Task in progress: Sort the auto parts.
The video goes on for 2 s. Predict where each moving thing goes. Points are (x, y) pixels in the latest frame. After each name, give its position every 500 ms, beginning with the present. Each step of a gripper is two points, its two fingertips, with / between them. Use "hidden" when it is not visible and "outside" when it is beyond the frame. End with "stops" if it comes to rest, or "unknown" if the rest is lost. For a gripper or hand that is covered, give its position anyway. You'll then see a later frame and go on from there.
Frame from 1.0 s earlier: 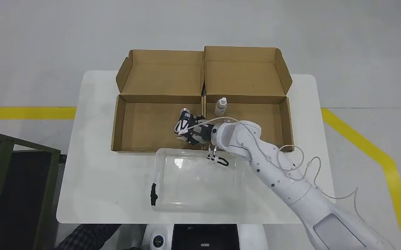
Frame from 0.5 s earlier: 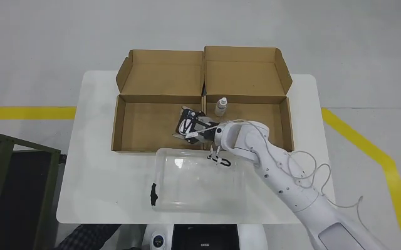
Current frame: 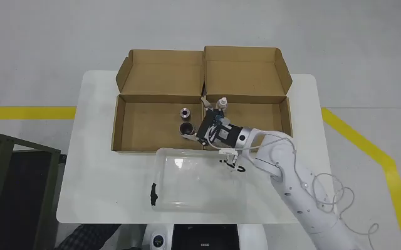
robot's right gripper: (183, 138)/(201, 100) (215, 138)/(244, 103) (257, 138)/(294, 113) (270, 142)/(309, 120) (270, 142)/(309, 120)

